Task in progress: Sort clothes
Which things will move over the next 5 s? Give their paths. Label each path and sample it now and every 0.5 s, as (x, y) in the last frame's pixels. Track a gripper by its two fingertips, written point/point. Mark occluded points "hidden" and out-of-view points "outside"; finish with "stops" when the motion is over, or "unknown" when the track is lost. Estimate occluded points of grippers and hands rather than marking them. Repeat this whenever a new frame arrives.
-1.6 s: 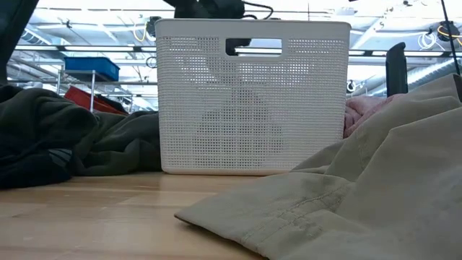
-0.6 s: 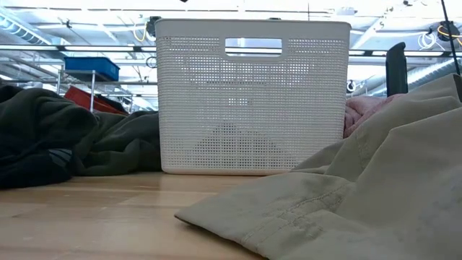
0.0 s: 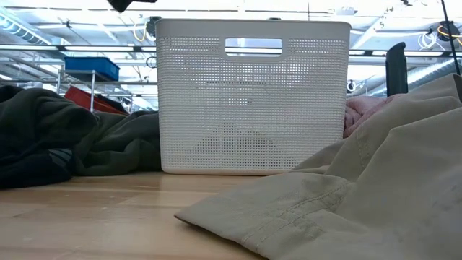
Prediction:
pink button-up shirt: (386, 129) (386, 129) (386, 129) (386, 129) (386, 129) (388, 111) (391, 90) (392, 71) (380, 68) (340, 79) (317, 75)
left gripper: (120, 12)/(153, 1) (98, 30)/(135, 19) (85, 40)/(126, 29) (106, 22)/(148, 5) (122, 30)/(174, 17) outside outside outside outside outside outside
right gripper: outside outside (363, 30)/(388, 41) (389, 63)/(399, 67) (377, 85)/(395, 86) outside outside outside outside outside outside

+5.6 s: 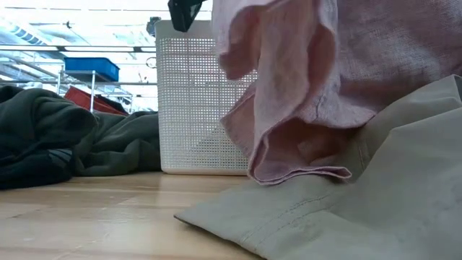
pink button-up shirt: (336, 81) (332, 78) (247, 88) (212, 96) (211, 103) (209, 110) (209, 110) (209, 108) (211, 102) (220, 111) (229, 121)
left gripper: (178, 30)/(186, 32) outside outside outside outside (62, 32)/(70, 28) (62, 32)/(71, 29) (63, 31)/(71, 27) outside outside outside
right gripper: outside outside outside outside outside (451, 29)/(459, 26) outside (447, 19)/(455, 21) outside outside outside

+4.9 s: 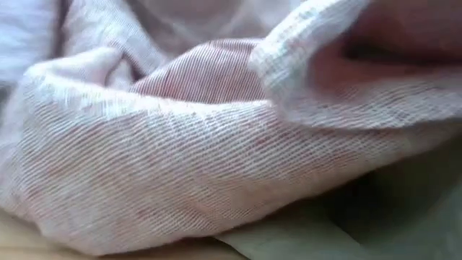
pink button-up shirt: (227, 119) (236, 131) (244, 142) (245, 144) (245, 144) (245, 144) (243, 142) (230, 129) (222, 126) stops
left gripper: outside outside outside outside outside (218, 87)/(231, 77) (206, 112)/(242, 97) outside outside outside outside
right gripper: outside outside (318, 40)/(332, 43) (293, 28)/(303, 29) (281, 11)/(290, 16) (281, 13)/(290, 17) (282, 13)/(291, 17) outside outside outside outside

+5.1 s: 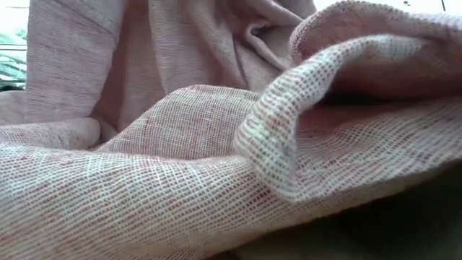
pink button-up shirt: (220, 128) (220, 129) (220, 129) (220, 130) (221, 133) (223, 136) (224, 139) (224, 139) (225, 139) (237, 142) (231, 141)
left gripper: outside outside outside outside outside outside outside (28, 104)/(97, 82) (25, 137)/(94, 112) (36, 202)/(90, 170) (25, 177)/(97, 112)
right gripper: outside (280, 30)/(290, 49) (272, 58)/(282, 66) (268, 72)/(278, 78) (274, 80)/(283, 85) (281, 86)/(291, 90) (285, 90)/(296, 94) (285, 90)/(295, 94) (282, 87)/(292, 92) stops

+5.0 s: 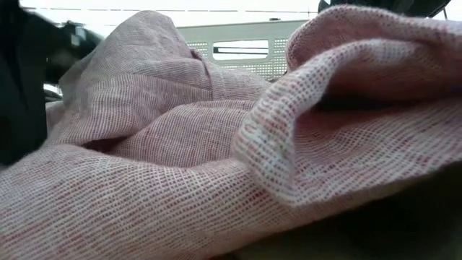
pink button-up shirt: (231, 141) (227, 141) (229, 141) (231, 141) (228, 120) (223, 123) (220, 131) (220, 127) (223, 125) (239, 116) (287, 84)
left gripper: (25, 177)/(97, 112) outside outside (34, 170)/(85, 142) (14, 121)/(36, 109) (15, 57)/(30, 50) outside outside outside outside outside
right gripper: (282, 87)/(292, 92) (282, 87)/(292, 92) (282, 87)/(292, 92) (282, 87)/(292, 92) (292, 83)/(303, 89) (302, 80)/(313, 86) (311, 59)/(323, 64) (325, 24)/(339, 28) outside outside outside

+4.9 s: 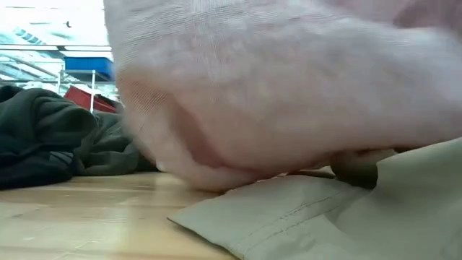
pink button-up shirt: (285, 85) (292, 78) (215, 91) (219, 92) (222, 106) (225, 124) (227, 141) (231, 144) (235, 148) stops
white perforated laundry basket: (245, 97) (245, 97) hidden hidden hidden hidden (242, 100) (243, 100) (245, 100) (252, 90) (247, 101)
left gripper: outside outside outside outside outside outside (87, 7)/(95, 5) (87, 56)/(102, 51) (87, 105)/(108, 97) (90, 101)/(106, 95) (92, 101)/(108, 95)
right gripper: outside outside outside outside outside outside outside outside (343, 65)/(368, 69) (346, 61)/(375, 65) (332, 58)/(361, 61)

